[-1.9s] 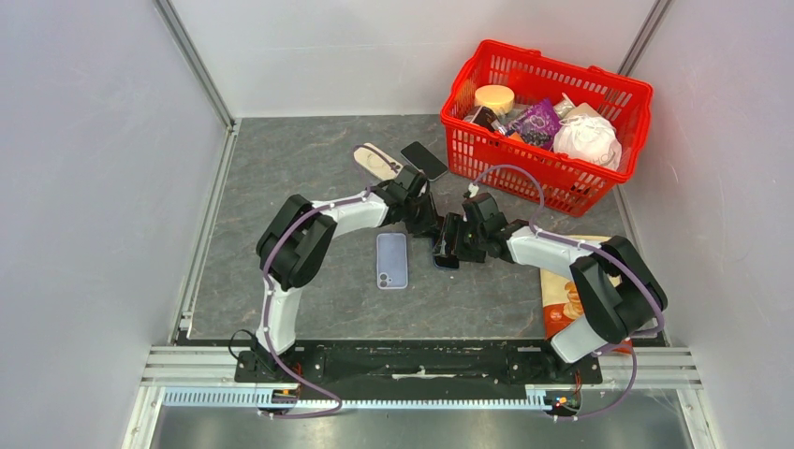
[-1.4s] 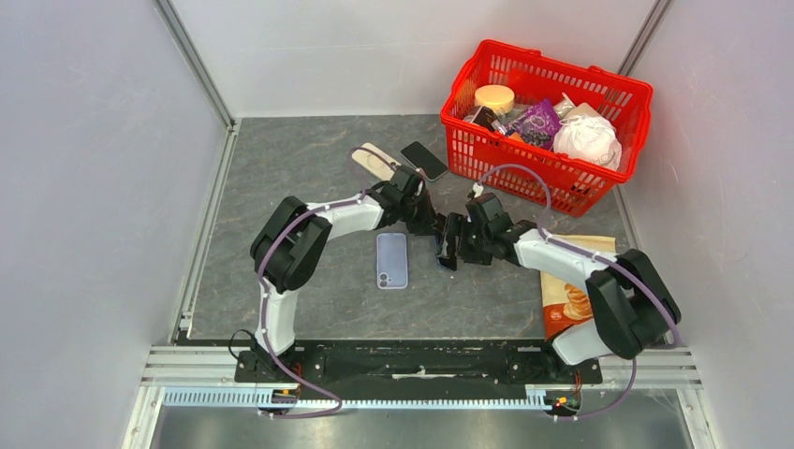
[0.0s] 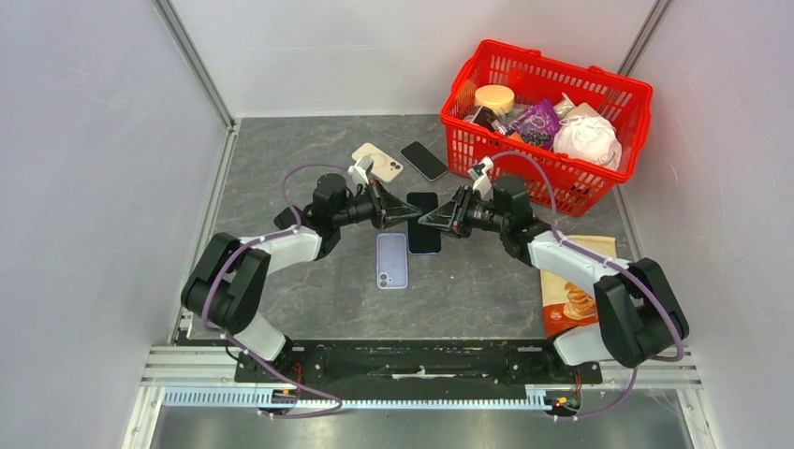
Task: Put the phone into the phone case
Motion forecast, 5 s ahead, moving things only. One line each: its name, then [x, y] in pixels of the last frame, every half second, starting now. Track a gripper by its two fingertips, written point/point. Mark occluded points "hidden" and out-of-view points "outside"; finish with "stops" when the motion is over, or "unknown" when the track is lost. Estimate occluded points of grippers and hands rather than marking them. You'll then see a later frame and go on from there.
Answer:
black phone with blue edge: [423, 223] [436, 232] [450, 242] [457, 247] [458, 248] [459, 249] [461, 250] [463, 251] [463, 252] [457, 250] [437, 248]
lavender phone case: [392, 260] [392, 260] [392, 260] [392, 260] [405, 256] [410, 255] [406, 257] [406, 257] [405, 256] [406, 256] [413, 262]
robot's left gripper: [421, 213]/[421, 213] [408, 224]/[419, 216] [385, 216]/[396, 217] [384, 227]/[395, 233] [390, 233]/[395, 235] [378, 261]/[381, 260] [387, 229]/[404, 228] [394, 236]/[408, 242] [399, 244]/[400, 245] [392, 257]/[392, 257] [397, 262]/[402, 261]
robot's right gripper: [421, 223]/[423, 225] [428, 232]/[428, 232] [454, 244]/[454, 244] [458, 247]/[458, 247] [458, 247]/[458, 247] [459, 249]/[459, 249] [461, 249]/[461, 249] [464, 250]/[464, 250] [464, 250]/[464, 250] [457, 249]/[457, 249] [435, 248]/[435, 248]

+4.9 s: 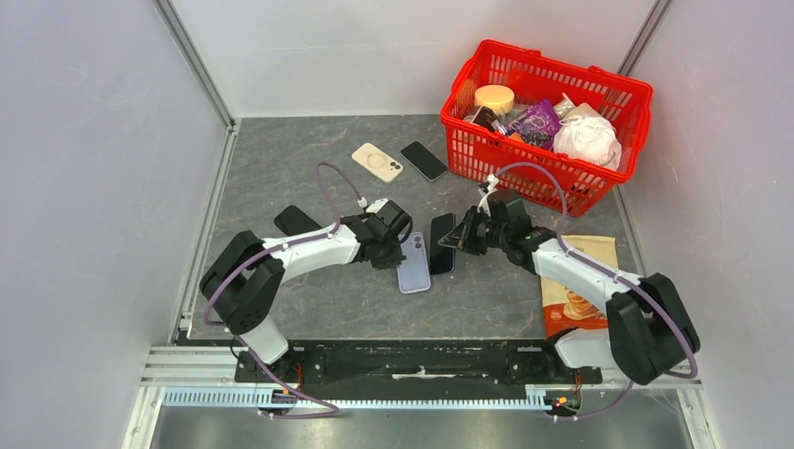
black phone with blue edge: [442, 244] [422, 260] [415, 260] stops
robot's left gripper: [398, 263]/[398, 263] [392, 261]/[398, 260] [389, 263]/[389, 263] [396, 259]/[396, 259] [396, 259]/[396, 259] [396, 259]/[396, 259] [398, 258]/[398, 258] [399, 258]/[399, 258] [399, 258]/[399, 258] [399, 258]/[399, 258] [390, 248]/[390, 248]
robot's right gripper: [442, 244]/[442, 244] [422, 260]/[422, 260] [414, 259]/[414, 259] [411, 258]/[411, 258] [411, 259]/[418, 260] [417, 253]/[430, 255] [424, 269]/[434, 270] [428, 275]/[432, 275] [431, 277]/[431, 277] [431, 278]/[431, 278] [427, 276]/[437, 275]

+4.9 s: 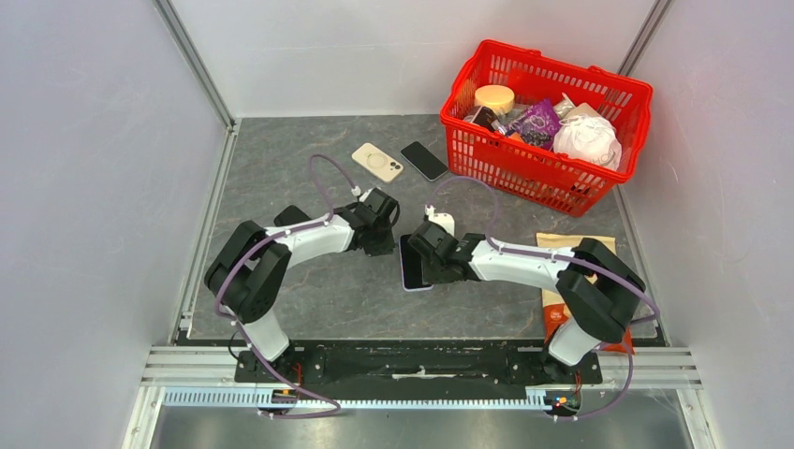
black phone with blue edge: [416, 262] [416, 262] [416, 265] [418, 269] [418, 270] [419, 272] [417, 281] stops
lavender phone case: [416, 263] [416, 263] [416, 266] [418, 269] [418, 270] [419, 272] [417, 281] stops
robot's left gripper: [391, 250]/[391, 250] [397, 239]/[397, 239] [418, 238]/[418, 238] [423, 230]/[429, 230] [384, 265]/[396, 262] [387, 278]/[402, 271] [388, 268]/[403, 262] [386, 273]/[395, 271] [389, 278]/[393, 277] stops
robot's right gripper: [427, 277]/[435, 276] [421, 270]/[439, 271] [404, 285]/[424, 285] [416, 276]/[441, 277] [426, 246]/[455, 247] [416, 247]/[442, 249] [422, 280]/[449, 281] [439, 283]/[451, 284] [443, 287]/[446, 287] [442, 288]/[445, 288] [426, 288]/[428, 288]

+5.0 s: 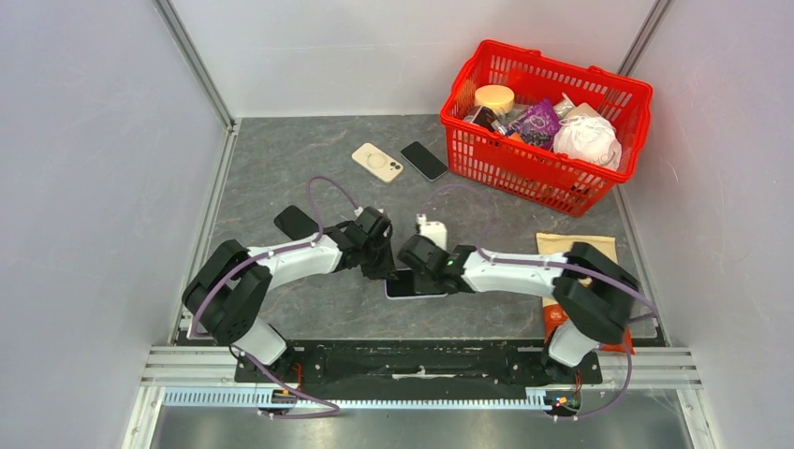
robot's left gripper: [394, 277]/[397, 276] [393, 275]/[396, 275] [391, 278]/[399, 277] [391, 293]/[399, 292] [392, 299]/[399, 296] [400, 305]/[405, 303] [402, 298]/[406, 297] [392, 274]/[395, 272] [391, 276]/[397, 274] [390, 292]/[400, 290] [398, 299]/[406, 299]
robot's right gripper: [423, 288]/[425, 288] [411, 289]/[413, 289] [441, 277]/[456, 278] [441, 285]/[447, 285] [443, 286]/[447, 287] [440, 266]/[458, 268] [435, 255]/[442, 255] [435, 284]/[440, 284] [430, 291]/[443, 291] [423, 306]/[433, 306] [424, 308]/[429, 308]

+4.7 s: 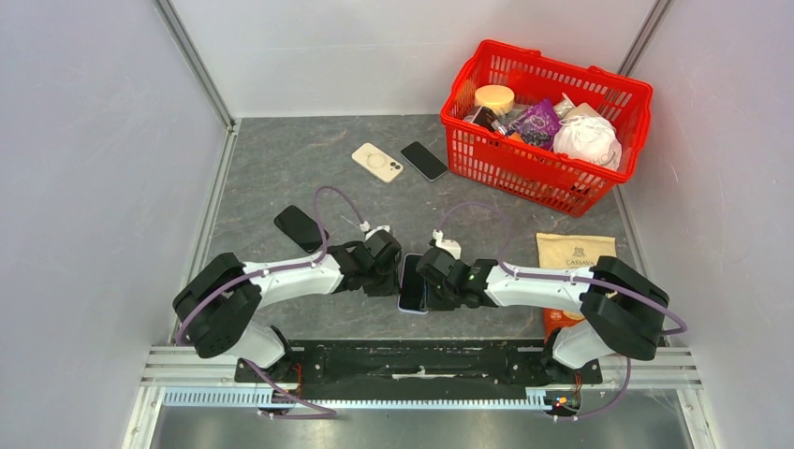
robot's left gripper: [391, 293]/[400, 293] [399, 300]/[408, 300] [399, 299]/[407, 299] [399, 302]/[406, 303] [400, 298]/[406, 299] [389, 289]/[417, 293] [406, 275]/[435, 281] stops
robot's right gripper: [424, 306]/[429, 306] [424, 310]/[429, 309] [424, 310]/[436, 310] [435, 301]/[449, 301] [448, 299]/[468, 298] [444, 294]/[473, 291] [446, 296]/[476, 292] [448, 295]/[480, 291] [453, 293]/[485, 289] stops

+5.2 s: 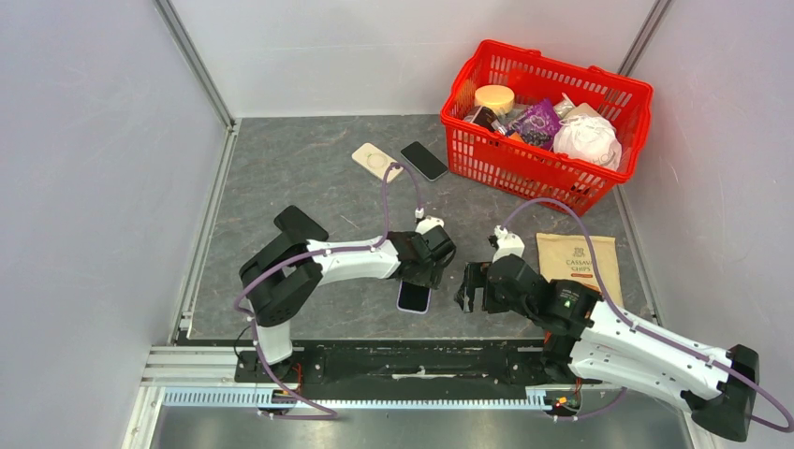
black phone with blue edge: [417, 284] [386, 251] [355, 217] [336, 204] stops
lavender phone case: [417, 284] [386, 251] [355, 217] [336, 204] stops
robot's left gripper: [406, 273]/[431, 281] [386, 259]/[411, 261] [342, 206]/[365, 197] [320, 206]/[340, 194] [318, 206]/[338, 194] [316, 206]/[340, 192] [320, 198]/[344, 181] [345, 189]/[368, 173] [364, 146]/[382, 134] [372, 143]/[387, 135] [381, 145]/[389, 138]
robot's right gripper: [456, 297]/[488, 293] [458, 297]/[489, 294] [454, 300]/[485, 297] [453, 302]/[484, 299] [451, 302]/[483, 299] [450, 302]/[482, 299] [446, 276]/[480, 277] [438, 211]/[468, 218] [448, 223]/[478, 230] [453, 226]/[483, 233] [450, 232]/[480, 238]

